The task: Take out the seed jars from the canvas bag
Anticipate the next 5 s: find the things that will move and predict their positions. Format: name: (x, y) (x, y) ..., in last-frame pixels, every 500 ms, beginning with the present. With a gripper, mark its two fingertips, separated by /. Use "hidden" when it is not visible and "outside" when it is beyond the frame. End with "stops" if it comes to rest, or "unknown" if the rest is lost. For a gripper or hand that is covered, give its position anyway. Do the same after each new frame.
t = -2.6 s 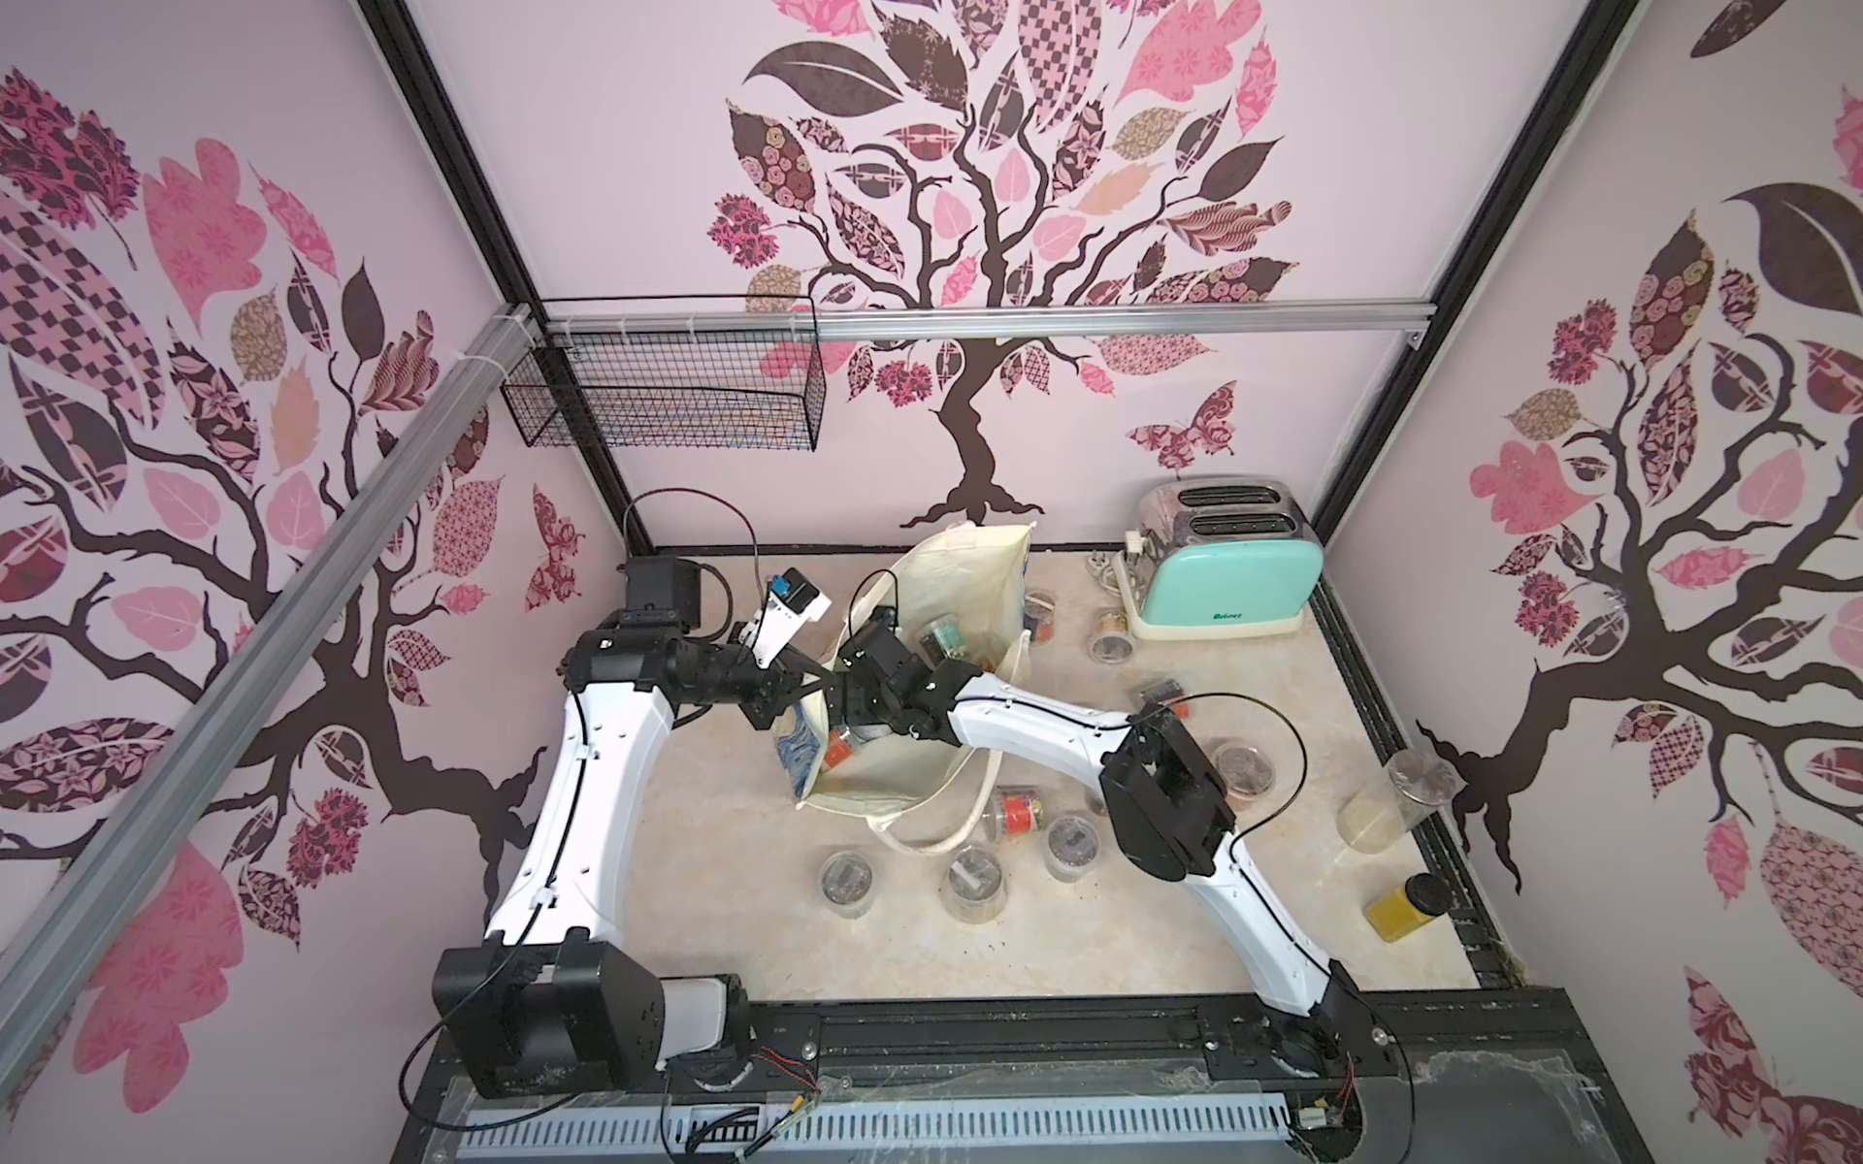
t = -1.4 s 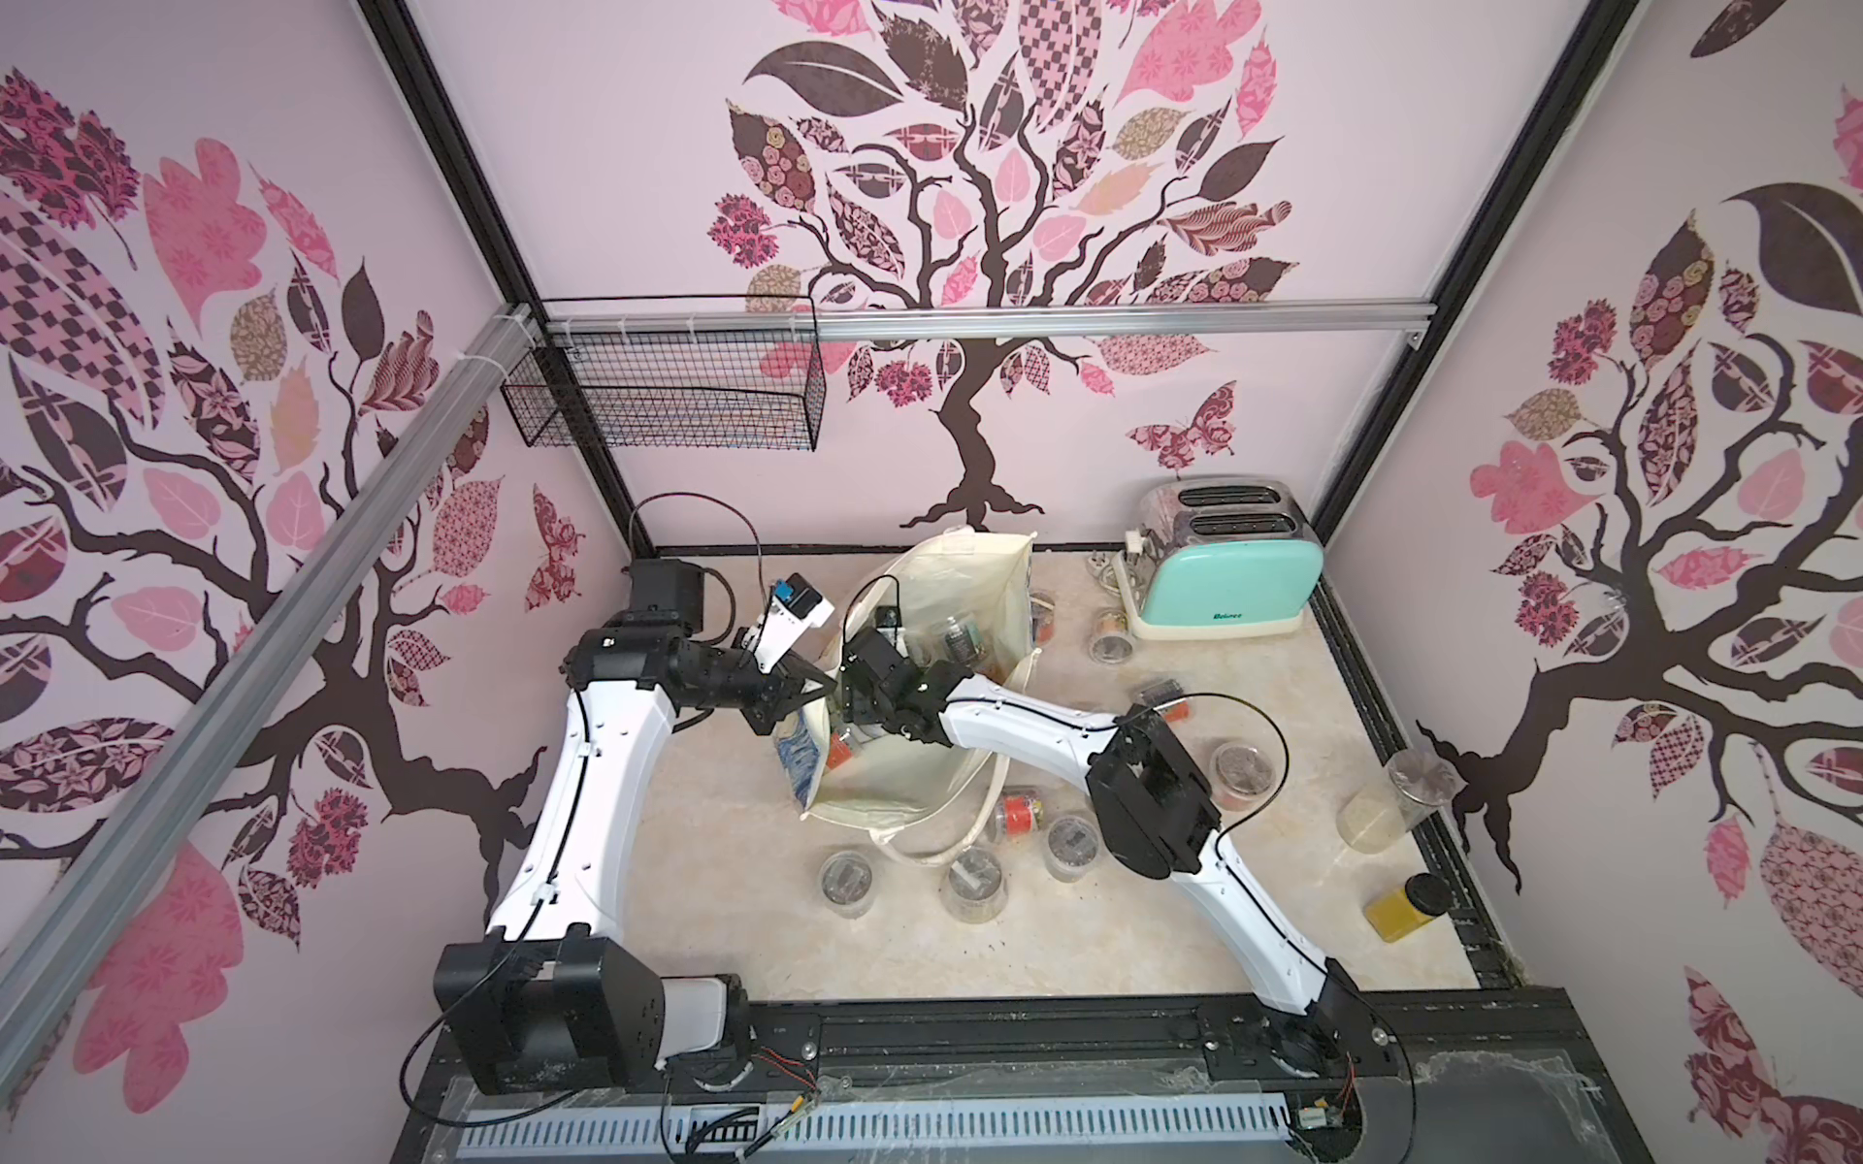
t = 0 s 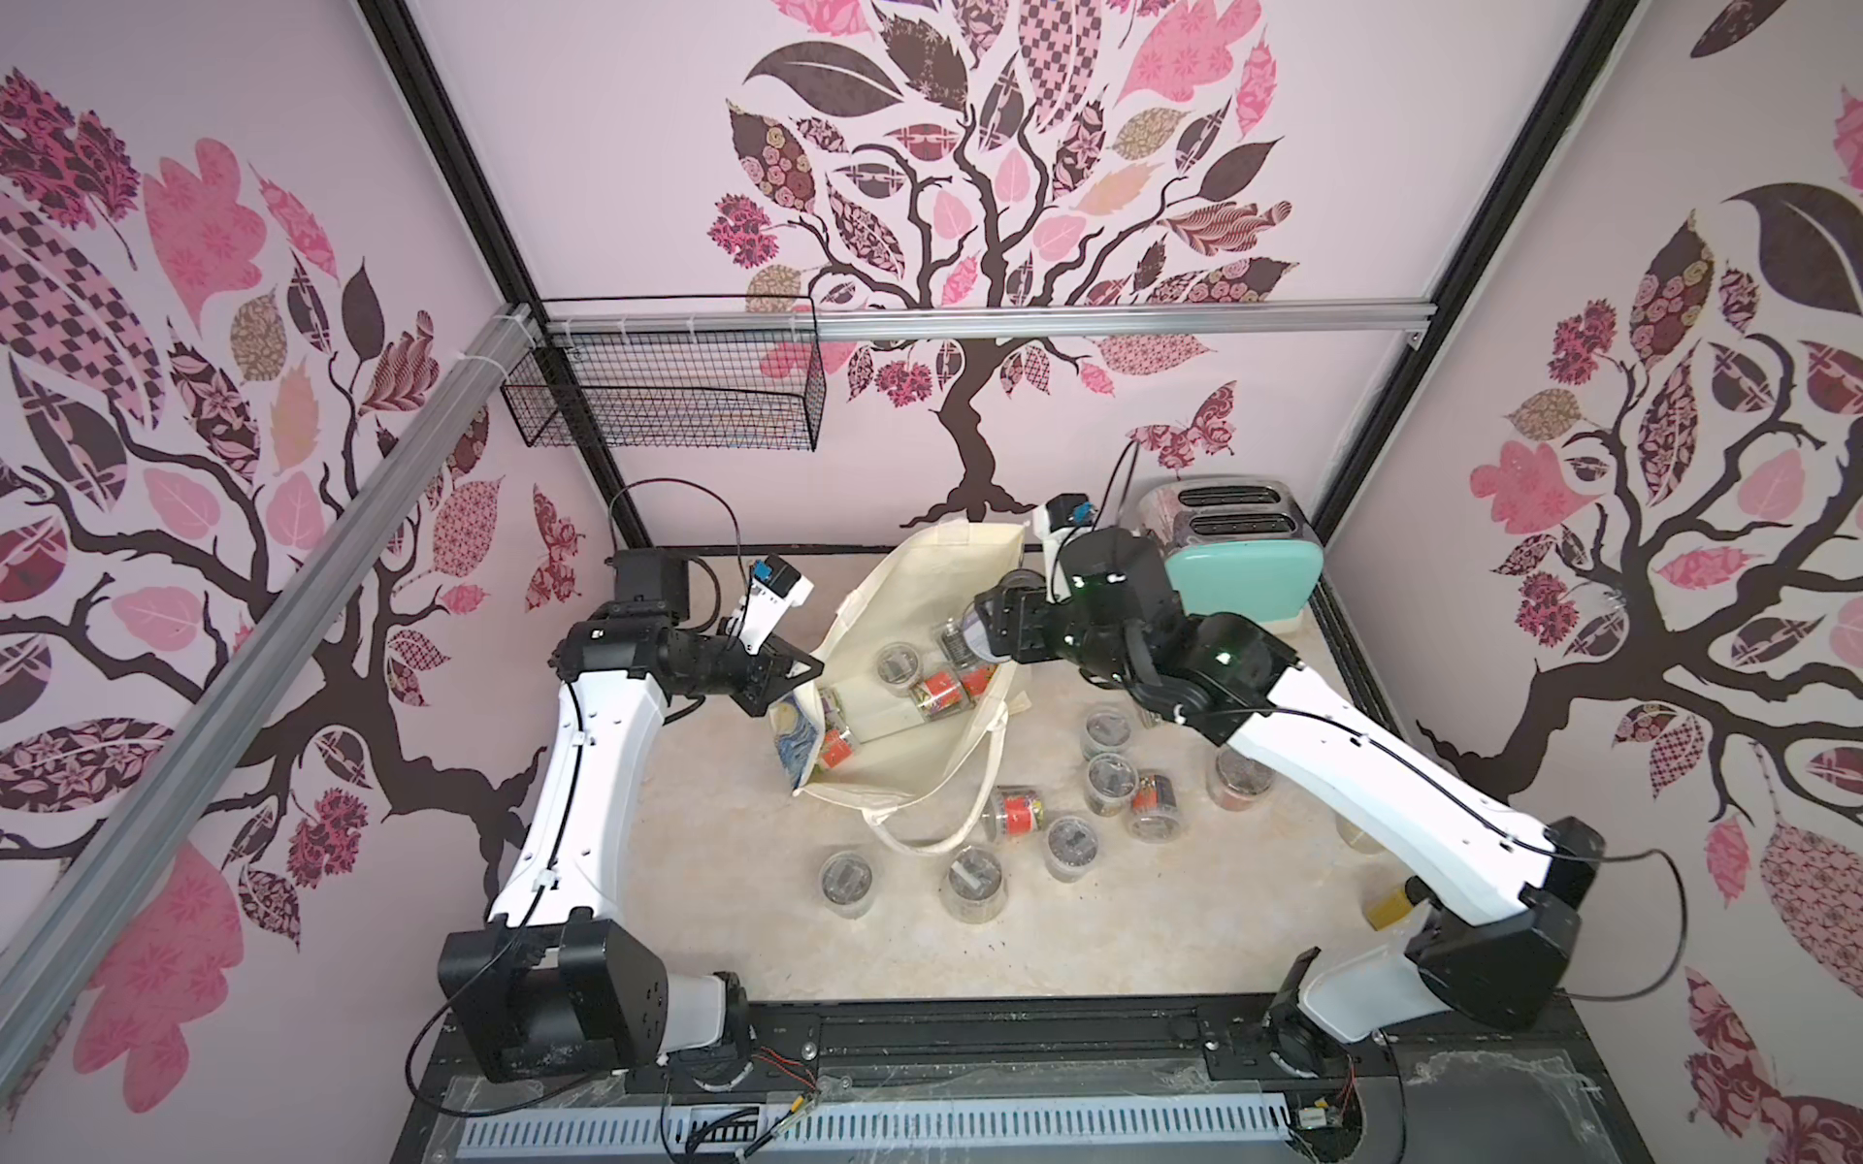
cream canvas bag: (908, 684) (913, 684) (908, 683) (893, 680) (875, 678) (867, 678) (860, 678) (859, 676) (840, 675) (840, 681) (845, 689)
seed jar with greyish purple label: (981, 631) (1061, 653) stops
seed jar with silver lid: (899, 669) (899, 669) (896, 675) (884, 687) (871, 692) (867, 690) (867, 690) (870, 690) (847, 638) stops
seed jar with red label: (975, 675) (978, 678) (973, 683) (958, 693) (943, 697) (937, 695) (937, 695) (940, 695) (917, 672) hidden hidden
seed jar with teal label: (958, 640) (958, 640) (953, 647) (939, 658) (927, 665) (923, 663) (923, 663) (925, 663) (907, 640) hidden hidden
robot's left gripper: (815, 667)/(817, 669) (812, 675)/(815, 677) (787, 664)/(790, 667) (767, 635)/(770, 637) (769, 653)/(774, 656) (721, 594)/(779, 632) (748, 551)/(798, 584) (788, 582)/(791, 585) (779, 532)/(783, 536) (788, 580)/(793, 583) (794, 598)/(798, 601)
robot's right gripper: (977, 602)/(1035, 596) (1083, 627)/(1141, 629) (1044, 631)/(1095, 636) (1047, 633)/(1095, 638) (1047, 645)/(1095, 649) (1042, 645)/(1099, 648) (1051, 611)/(1115, 614) (1044, 590)/(1106, 588) (928, 568)/(980, 546) (851, 705)/(907, 669) (855, 677)/(914, 647)

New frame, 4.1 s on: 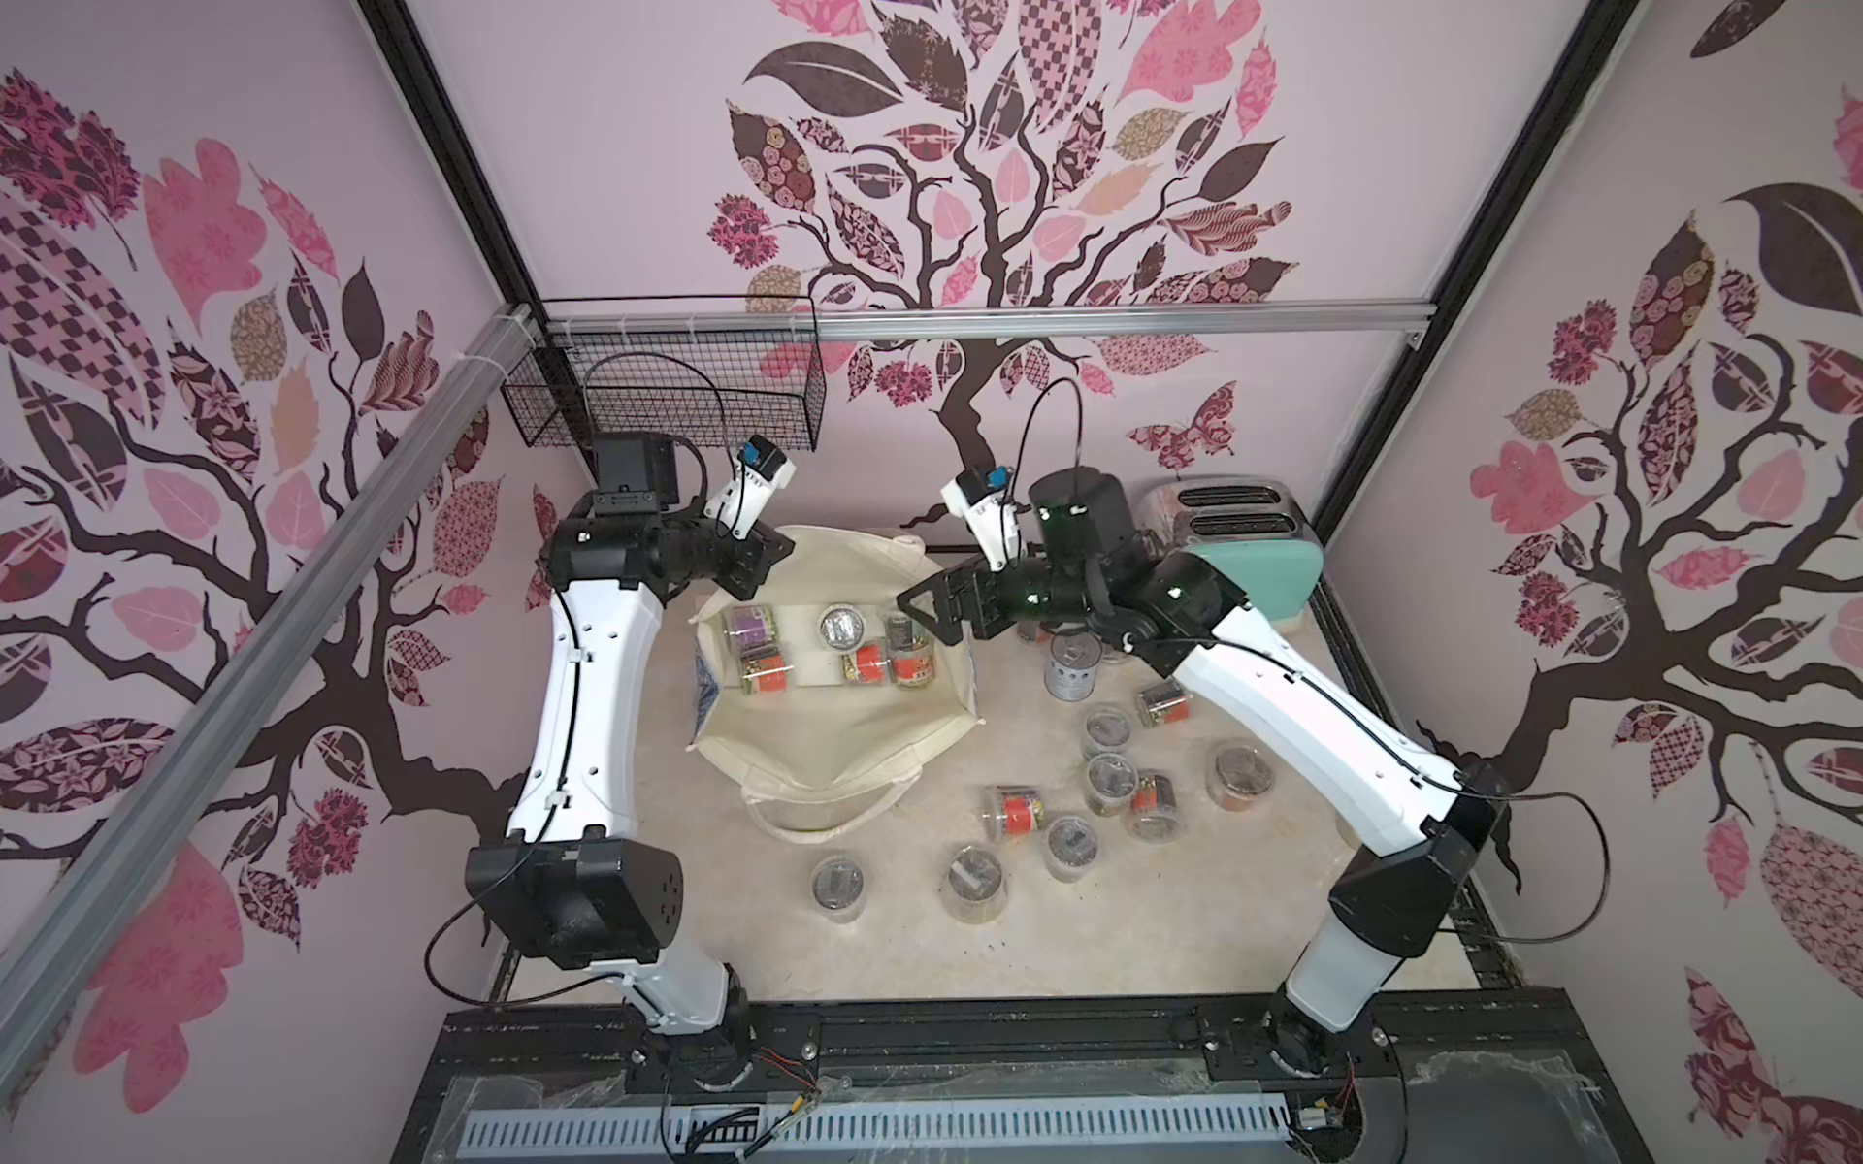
seed jar with silver lid: (841, 626) (843, 639) (844, 652) (844, 658) (844, 658) (843, 659) (842, 660) (837, 661) stops
robot's left gripper: (781, 541)/(786, 544) (789, 583)/(793, 586) (794, 598)/(799, 602) (799, 603)/(803, 606) (802, 605)/(806, 608) (803, 610)/(807, 613) (804, 614)/(809, 617) (805, 614)/(809, 617) (809, 622)/(813, 625) stops
robot's right gripper: (899, 603)/(949, 577) (854, 704)/(911, 670) (856, 665)/(915, 638) (873, 635)/(934, 625) (873, 637)/(929, 626) (876, 632)/(922, 624) (879, 633)/(920, 628) (862, 621)/(916, 605) (857, 632)/(909, 615) (848, 628)/(892, 609) (865, 639)/(901, 614)

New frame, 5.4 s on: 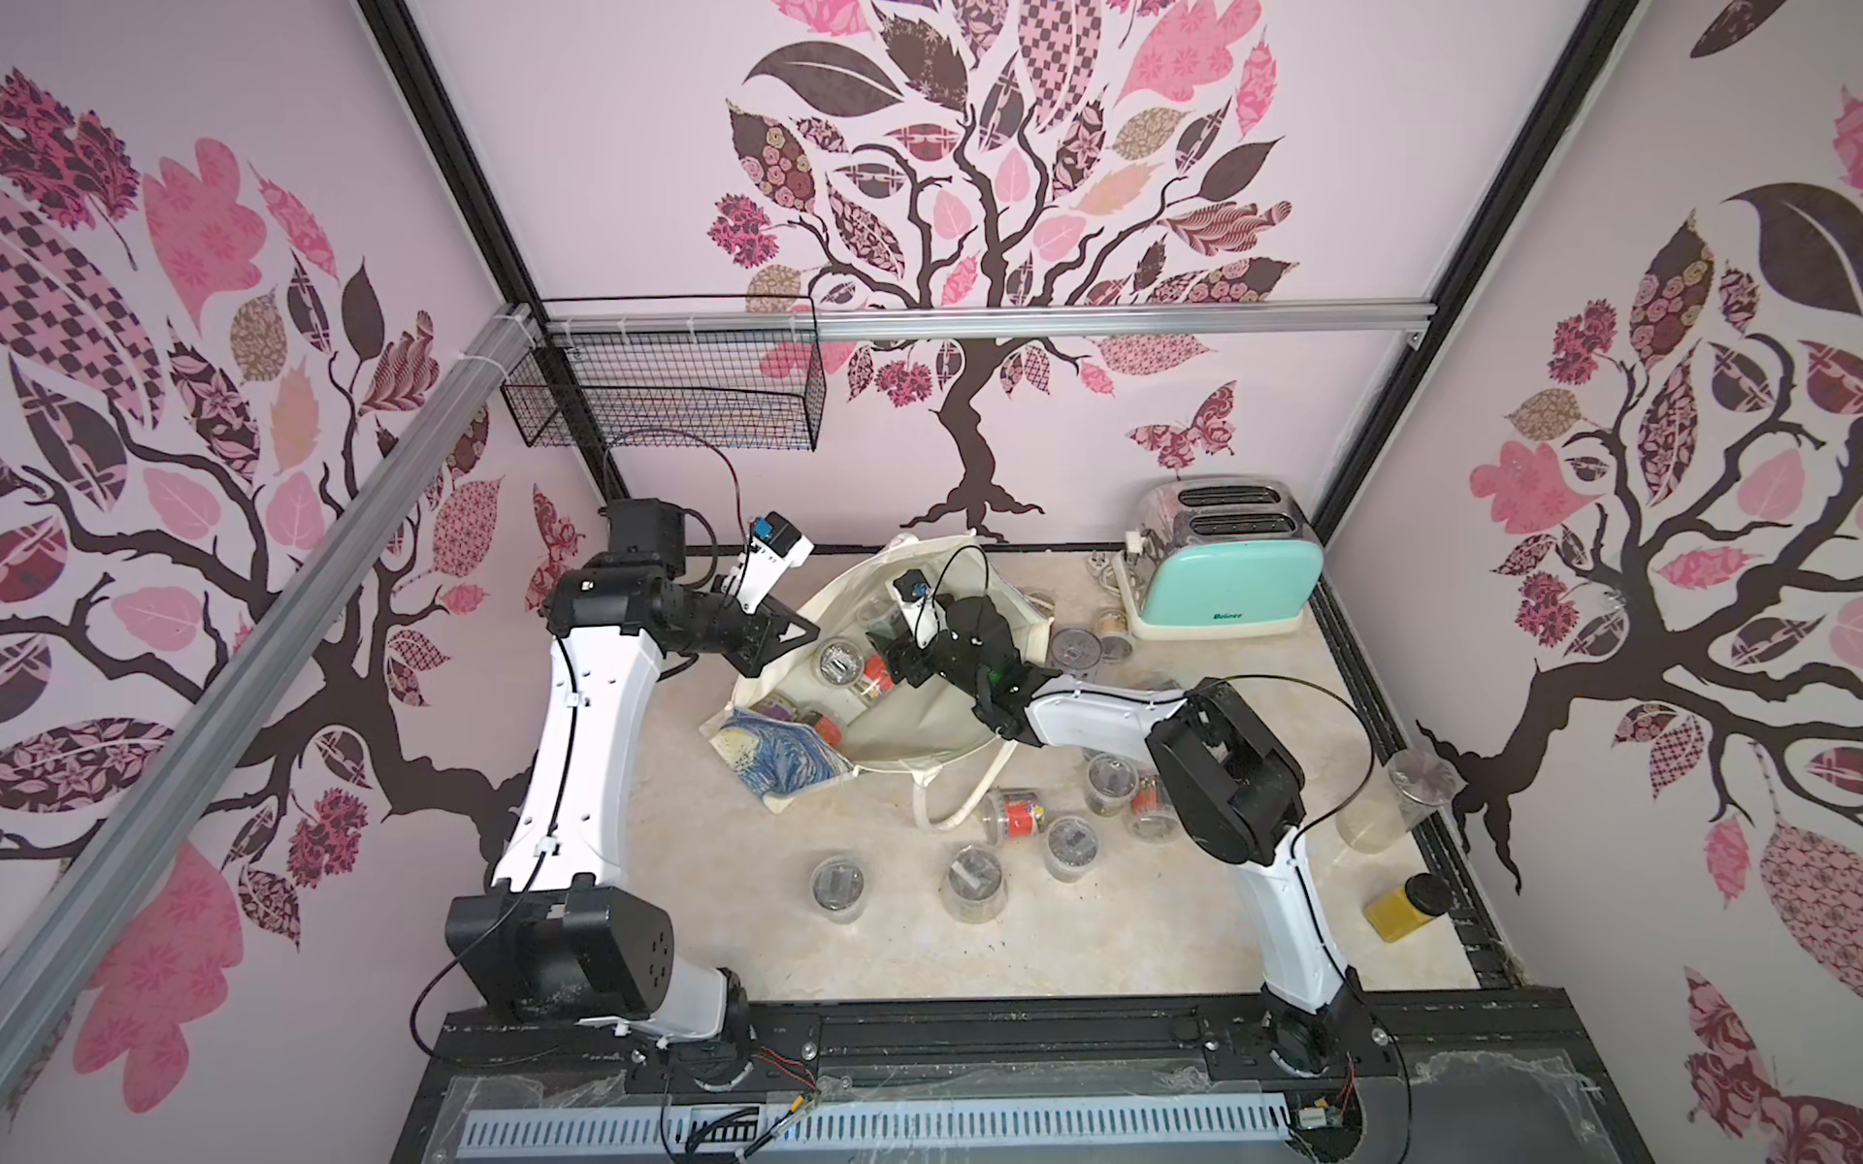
robot's right gripper: (868, 635)/(910, 601) (849, 620)/(898, 584) (839, 643)/(883, 603) (855, 649)/(889, 618) (862, 633)/(901, 597) (845, 641)/(888, 593) (838, 647)/(873, 606) (854, 666)/(880, 631) (870, 674)/(895, 638) (887, 653)/(916, 615) (945, 670)/(976, 630)

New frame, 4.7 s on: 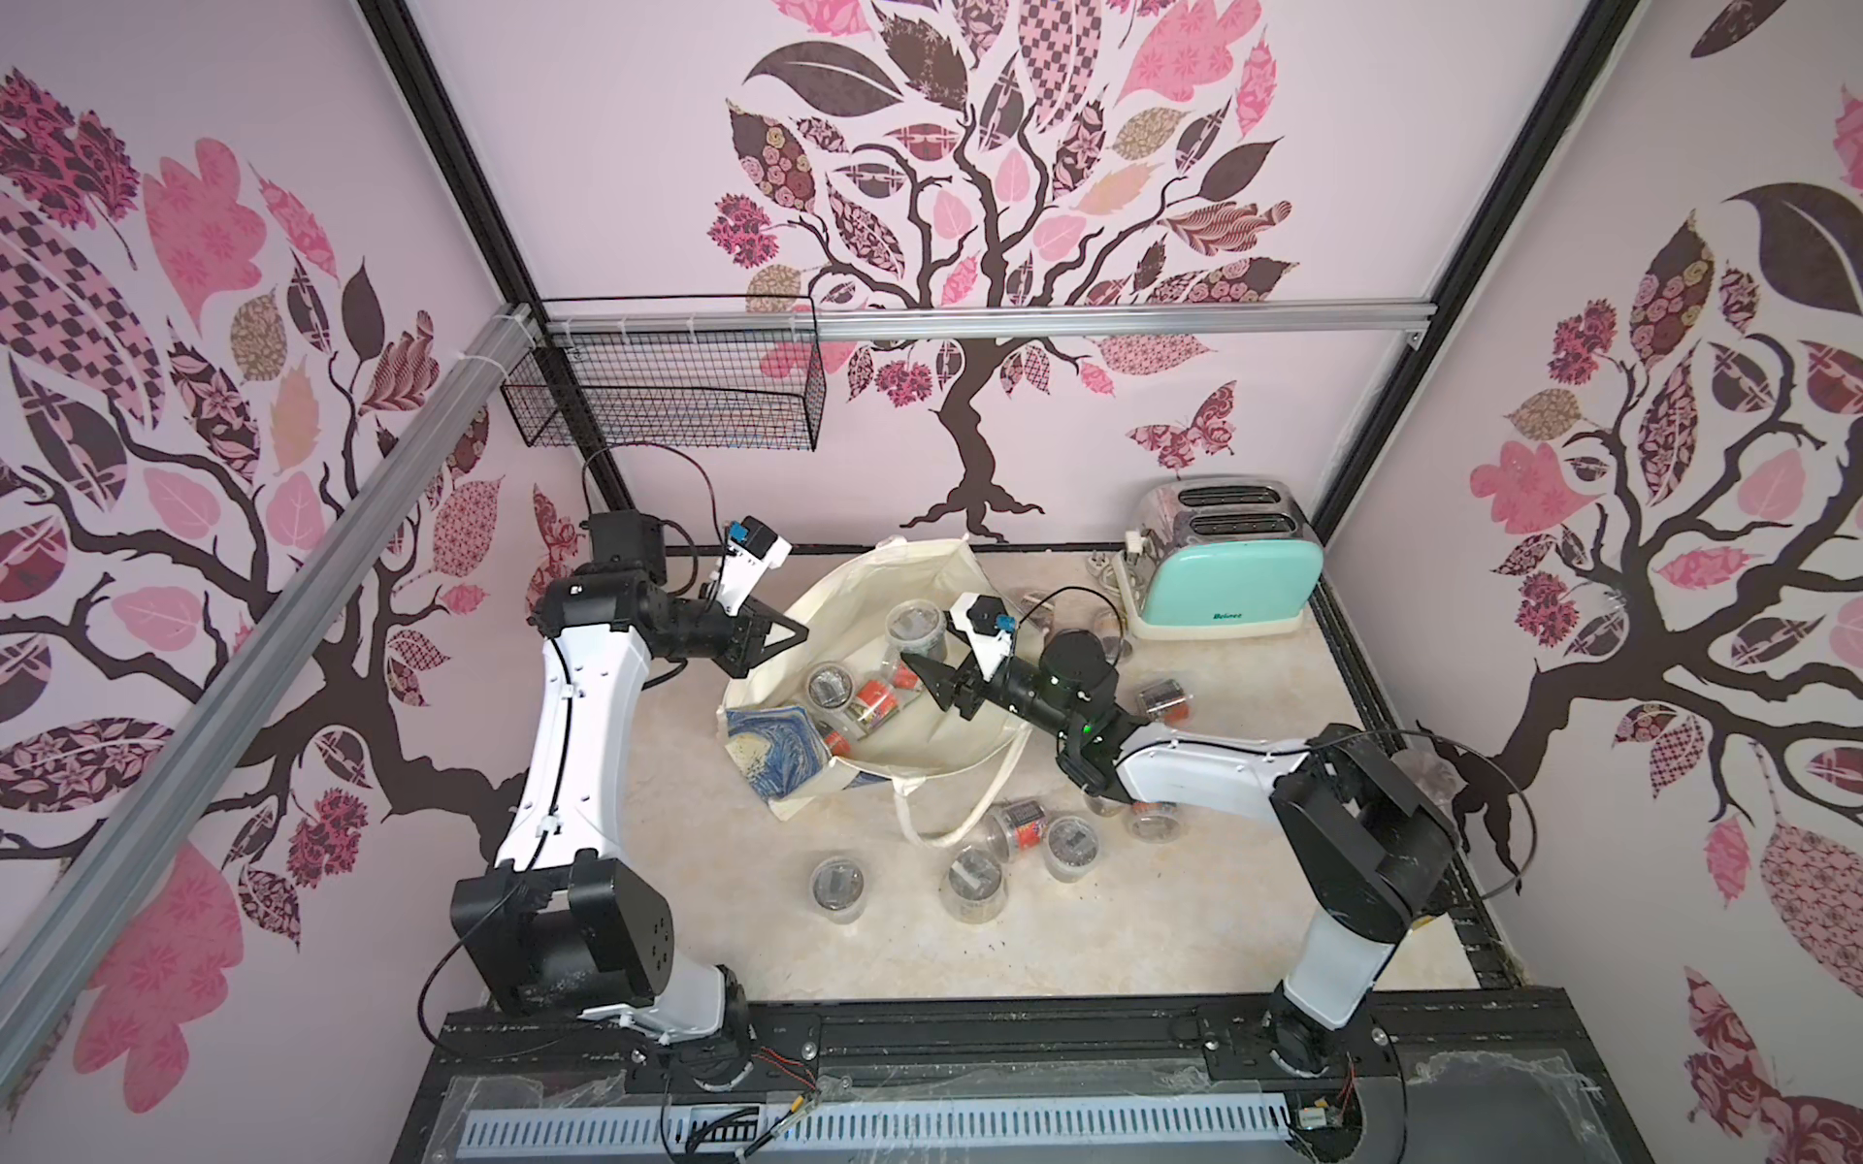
cream canvas bag: (870, 681) (865, 663) (872, 669) (895, 708) (904, 727) stops
seed jar with silver lid: (830, 690) (822, 686) (828, 684) (853, 690) (867, 699) (867, 702) (867, 704) (867, 704) (867, 704) (870, 704) (896, 707)
seed jar with teal label: (914, 629) (881, 678) (869, 714) (883, 736) (888, 756) stops
robot's left gripper: (798, 631)/(802, 634) (777, 610)/(782, 611) (790, 599)/(794, 601) (828, 626)/(832, 629) stops
robot's right gripper: (902, 654)/(932, 616) (978, 695)/(1010, 656) (969, 703)/(1017, 647) (894, 697)/(946, 661) (872, 706)/(930, 680) (846, 715)/(907, 693) (830, 702)/(890, 683) (816, 706)/(874, 689) (833, 697)/(886, 685) (841, 695)/(886, 688) (858, 692)/(902, 685)

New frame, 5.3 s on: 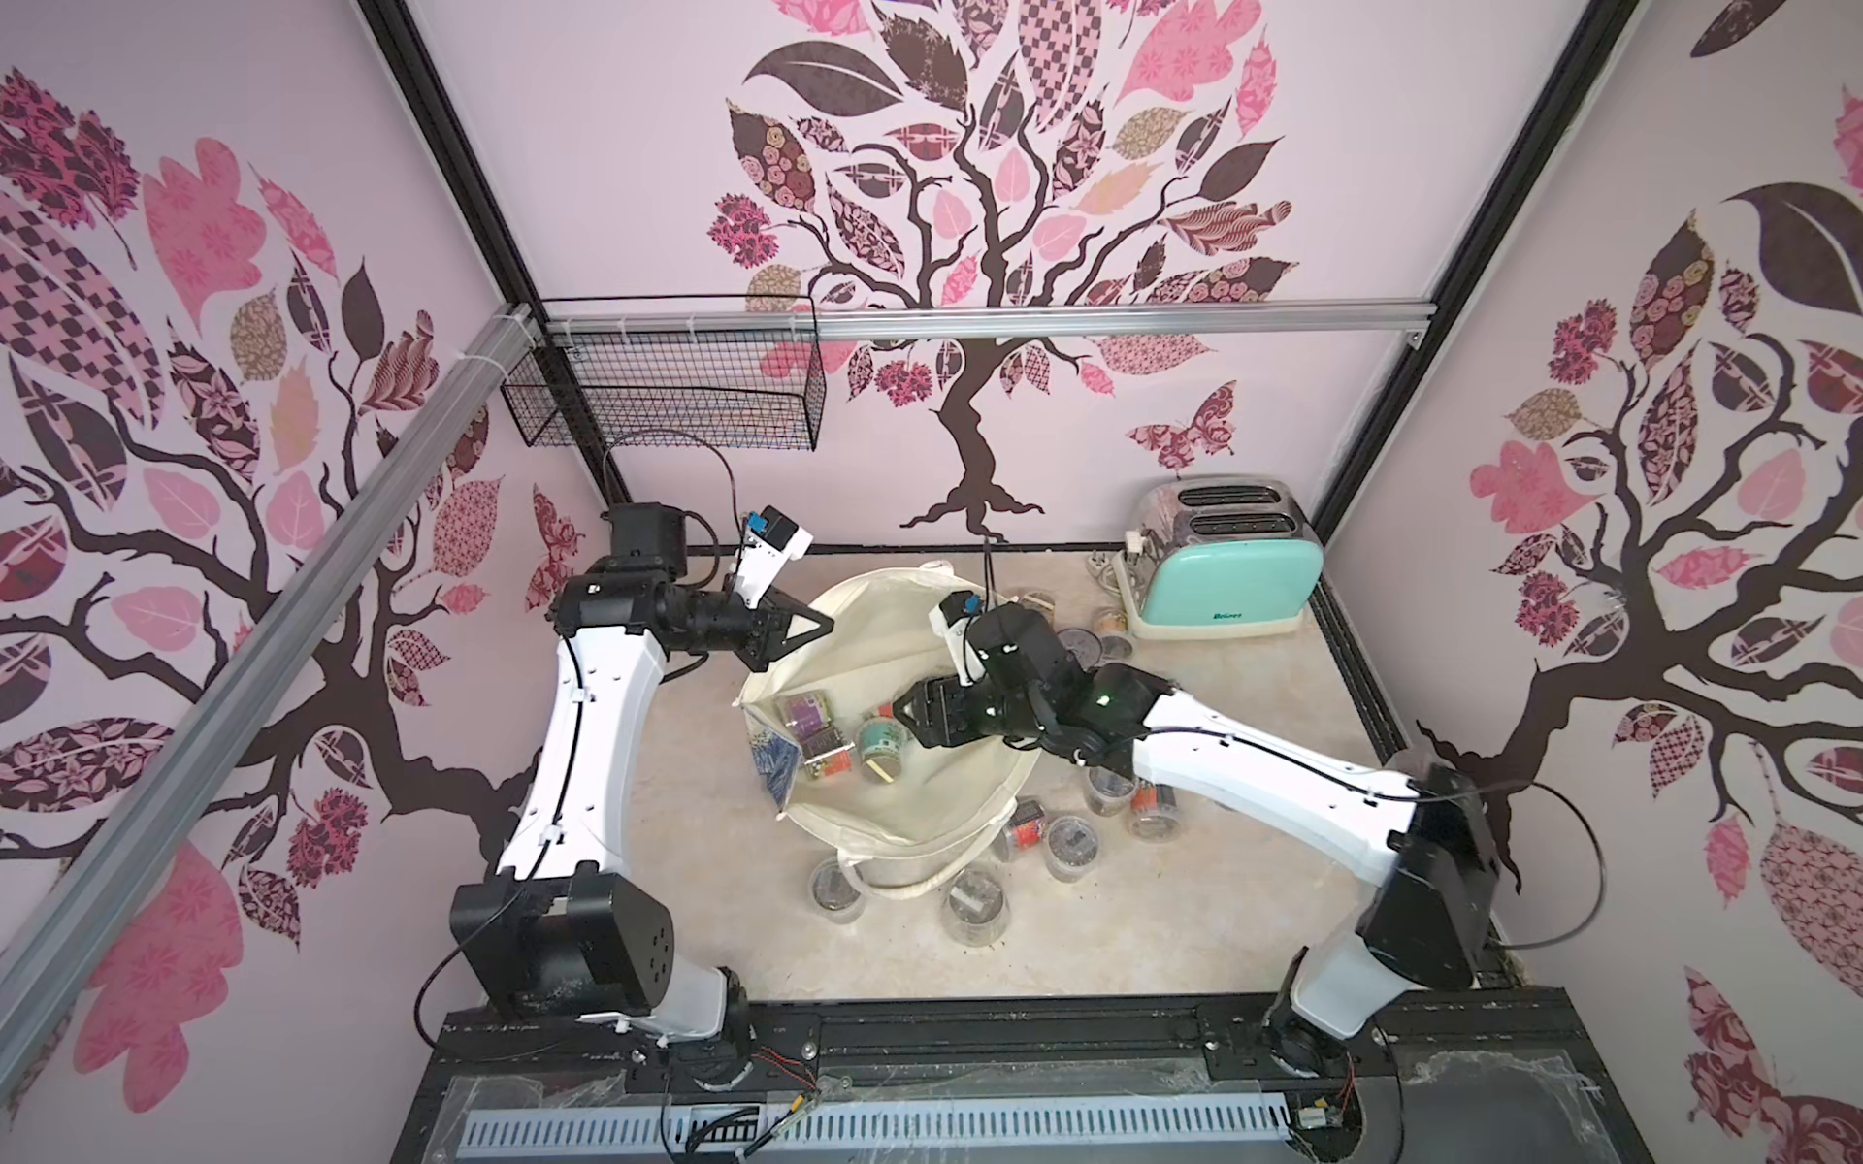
seed jar with silver lid: (926, 710) (1080, 698) (1133, 793) (1145, 857) (1147, 872) stops
seed jar with red label: hidden (937, 693) (938, 693) (940, 693) (940, 693) (940, 693) (940, 693) (940, 693) (940, 693) (949, 697) (990, 661)
seed jar with teal label: (879, 751) (879, 739) (878, 739) (881, 744) (882, 745) (882, 745) (884, 745) (886, 745) (888, 745) (900, 747) (922, 734)
robot's right gripper: (897, 708)/(940, 697) (1053, 702)/(1101, 699) (1123, 848)/(1175, 849) (1113, 873)/(1173, 877) (1102, 753)/(1170, 753) (935, 746)/(999, 727) (902, 713)/(971, 729) (908, 685)/(969, 712) (925, 678)/(972, 701) (935, 691)/(977, 708) (968, 661)/(1015, 671)

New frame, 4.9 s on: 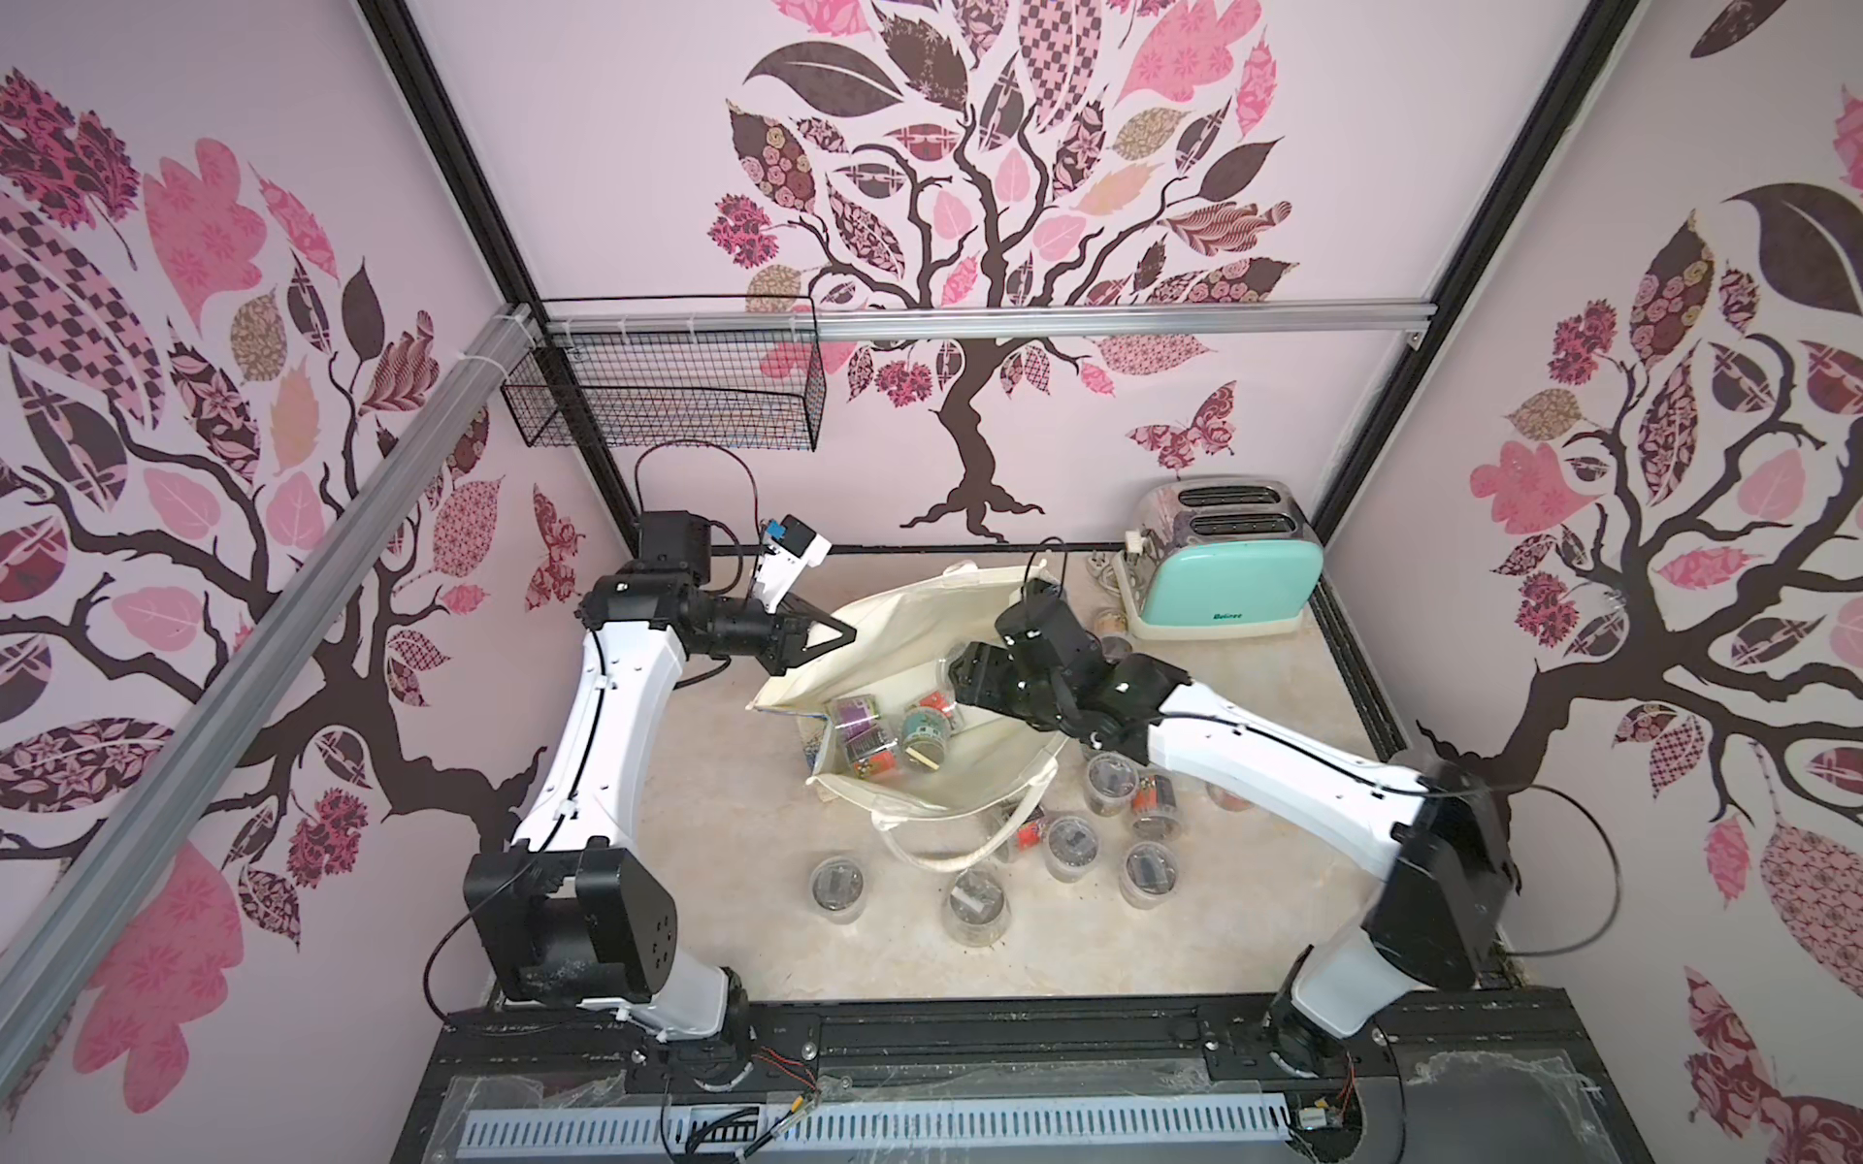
seed jar with red label: (972, 675) (1059, 602) (1214, 693) stops
robot's right gripper: (953, 668)/(999, 681) (1051, 608)/(1099, 619) (1197, 688)/(1246, 712) (1203, 687)/(1248, 708) (1200, 686)/(1252, 710) (1114, 580)/(1176, 581) (949, 740)/(1001, 704) (894, 836)/(946, 782) (888, 739)/(953, 708) (885, 750)/(950, 737) (875, 736)/(932, 740)

